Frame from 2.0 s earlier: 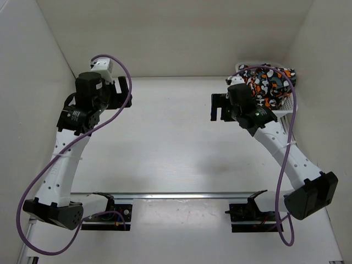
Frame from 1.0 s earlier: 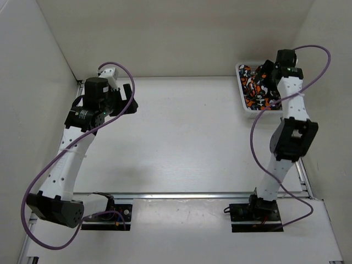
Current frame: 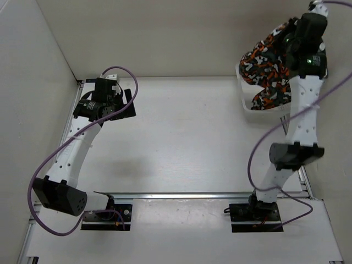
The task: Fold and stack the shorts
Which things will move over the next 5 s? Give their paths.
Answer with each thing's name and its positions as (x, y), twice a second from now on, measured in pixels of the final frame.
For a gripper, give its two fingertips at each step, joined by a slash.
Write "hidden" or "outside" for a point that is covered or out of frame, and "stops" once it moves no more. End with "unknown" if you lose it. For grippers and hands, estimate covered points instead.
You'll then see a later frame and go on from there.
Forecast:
orange camouflage shorts: (274, 67) (212, 118) (176, 146) (176, 146) (175, 146) (177, 135) (177, 130) (177, 130) (178, 130) (177, 127) (168, 86)
robot's left gripper: (115, 116)/(134, 112) (95, 120)/(114, 113) (112, 142)/(127, 135) (128, 174)/(143, 164) (139, 169)/(139, 169) (131, 136)/(146, 129) (118, 156)/(131, 148) (126, 154)/(138, 145) (135, 147)/(135, 147) (134, 144)/(134, 144) (117, 69)/(117, 69)
robot's right gripper: (273, 37)/(273, 37) (196, 60)/(207, 61) (199, 111)/(217, 112) (201, 162)/(220, 162) (200, 148)/(200, 148) (204, 94)/(220, 97) (222, 141)/(236, 145) (217, 168)/(230, 179) (215, 165)/(223, 176) (222, 160)/(222, 160) (248, 65)/(248, 65)

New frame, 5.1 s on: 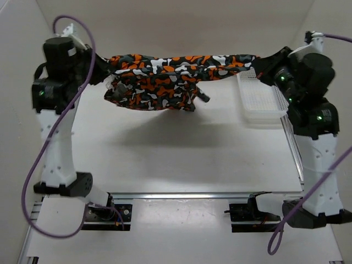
orange camouflage shorts: (167, 79) (181, 99) (197, 130) (167, 138) (159, 130) (154, 129) (149, 139) (144, 151) (151, 146) (157, 138) (157, 137)
robot's left gripper: (114, 67)/(114, 67) (107, 79)/(107, 79) (127, 100)/(127, 100) (141, 94)/(141, 94) (121, 91)/(121, 91) (117, 84)/(117, 84) (108, 101)/(108, 101) (93, 122)/(93, 122) (110, 112)/(110, 112) (120, 101)/(132, 92) (123, 107)/(124, 106)
robot's right gripper: (254, 60)/(254, 60) (308, 59)/(308, 59) (273, 53)/(273, 53) (215, 83)/(215, 83) (210, 77)/(210, 77) (207, 88)/(207, 88) (177, 146)/(177, 146) (173, 163)/(173, 163) (197, 131)/(197, 131) (205, 89)/(205, 89) (207, 86)/(207, 86)

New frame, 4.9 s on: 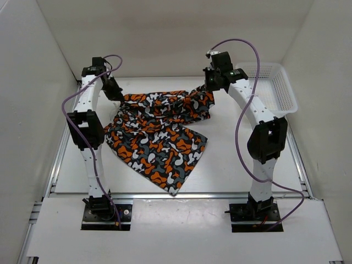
orange camouflage shorts: (157, 137) (157, 137) (158, 137) (158, 137) (156, 138) (156, 140) (156, 140) (156, 140) (159, 131) (159, 77) (171, 92)
robot's left gripper: (124, 101)/(124, 101) (120, 121)/(130, 115) (125, 121)/(133, 117) (129, 118)/(129, 118) (113, 112)/(113, 112) (111, 129)/(116, 126) (119, 108)/(128, 103) (126, 112)/(130, 109) (127, 99)/(127, 99) (114, 37)/(114, 37) (116, 106)/(120, 104)
robot's right gripper: (206, 88)/(206, 88) (209, 86)/(209, 86) (210, 87)/(210, 87) (211, 88)/(211, 88) (217, 87)/(217, 87) (212, 90)/(212, 90) (212, 91)/(212, 91) (212, 92)/(212, 92) (213, 89)/(213, 89) (233, 38)/(233, 38) (236, 99)/(236, 99)

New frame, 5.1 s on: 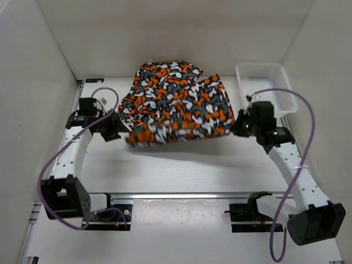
orange camouflage shorts: (175, 107) (177, 123) (178, 124) (182, 120) (181, 120) (181, 120) (182, 113) (174, 101) (179, 108) (187, 128) (167, 126)
robot's left gripper: (121, 136)/(129, 130) (126, 150)/(128, 148) (140, 163)/(145, 159) (146, 154)/(155, 150) (137, 147)/(146, 143) (142, 158)/(150, 153) (143, 148)/(143, 148) (123, 78)/(123, 78) (105, 86)/(105, 86) (131, 85)/(131, 85) (130, 90)/(130, 90)
robot's right gripper: (231, 128)/(231, 128) (234, 146)/(234, 146) (234, 146)/(234, 146) (235, 146)/(235, 146) (235, 146)/(235, 146) (234, 146)/(234, 146) (234, 144)/(234, 144) (251, 92)/(251, 92) (310, 78)/(310, 78) (264, 60)/(264, 60) (218, 76)/(218, 76)

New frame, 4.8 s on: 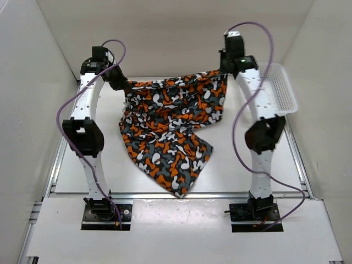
orange camouflage shorts: (170, 129) (161, 122) (155, 132) (150, 145) (144, 153) (142, 156) (141, 156) (143, 149) (164, 128) stops
robot's left gripper: (131, 87)/(131, 87) (124, 89)/(124, 89) (113, 107)/(113, 107) (103, 133)/(103, 133) (94, 134)/(94, 134) (91, 137)/(91, 137) (91, 136)/(91, 136) (95, 138)/(95, 138) (115, 123)/(115, 123) (112, 125)/(114, 124) (114, 133)/(120, 128)
robot's right gripper: (225, 68)/(225, 68) (212, 93)/(212, 93) (189, 129)/(189, 129) (190, 167)/(190, 167) (163, 179)/(163, 179) (172, 174)/(186, 163) (170, 172)/(185, 169) (177, 164)/(177, 164) (204, 126)/(217, 128) (215, 134)/(222, 136) (207, 141)/(219, 149)

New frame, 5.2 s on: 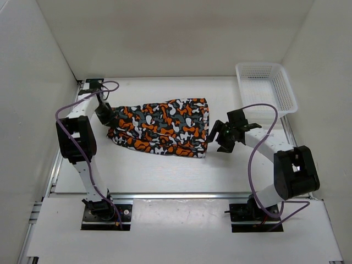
orange camouflage shorts: (163, 128) (163, 127) (162, 126) (161, 128) (161, 131) (161, 131) (161, 131) (160, 131) (160, 131) (159, 131) (157, 132)
robot's left gripper: (117, 127)/(117, 127) (120, 122)/(120, 122) (117, 105)/(117, 105) (113, 122)/(113, 122) (106, 125)/(111, 122) (100, 126)/(108, 119) (108, 142)/(117, 132) (108, 141)/(111, 139) (99, 146)/(110, 135) (109, 143)/(113, 139) (103, 133)/(104, 132)
robot's right gripper: (205, 142)/(217, 149) (202, 150)/(206, 152) (205, 127)/(205, 127) (201, 142)/(201, 142) (203, 140)/(205, 141) (203, 125)/(203, 125) (204, 132)/(204, 132) stops

